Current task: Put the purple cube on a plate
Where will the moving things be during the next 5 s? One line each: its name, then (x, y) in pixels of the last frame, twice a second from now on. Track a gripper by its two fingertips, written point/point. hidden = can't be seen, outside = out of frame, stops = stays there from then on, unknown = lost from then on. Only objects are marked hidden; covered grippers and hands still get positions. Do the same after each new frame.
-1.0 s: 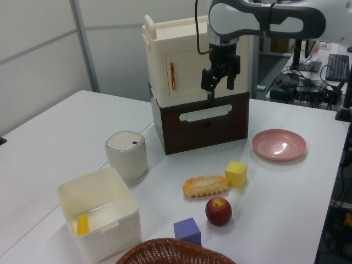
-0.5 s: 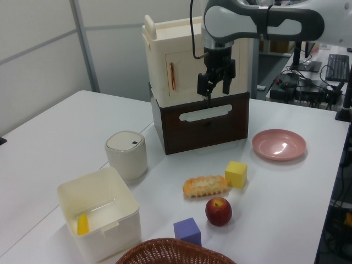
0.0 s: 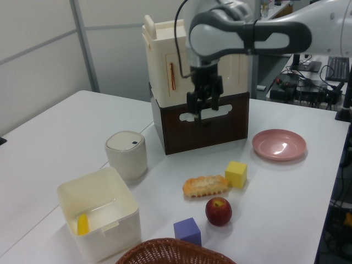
purple cube: (188, 233) (188, 233) (188, 233) (188, 233) (187, 234) (186, 235) (184, 237) (183, 238) (184, 238) (188, 236) (187, 205)
gripper: (215, 110)/(199, 123) (201, 134)/(187, 150) (201, 161)/(183, 178) (200, 180)/(175, 193) (204, 206)/(178, 219) (196, 218)/(169, 231) (188, 222)/(160, 233) (183, 225)/(158, 240) (194, 227)/(174, 247) (199, 228)/(183, 245) (196, 202)/(184, 212)

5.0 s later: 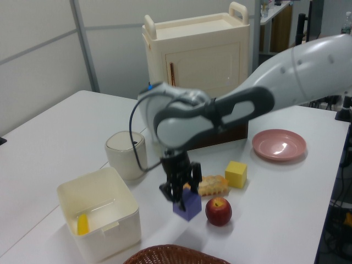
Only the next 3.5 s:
purple cube: (187, 205) (213, 159) (257, 132) (276, 130) (288, 141) (287, 145) stops
gripper: (196, 201)/(184, 211) (220, 155)/(210, 164) (264, 126)/(258, 134) (286, 124)/(280, 131) (295, 124)/(288, 134) (287, 114)/(277, 127) (247, 119)/(233, 132) (218, 120)/(205, 135)

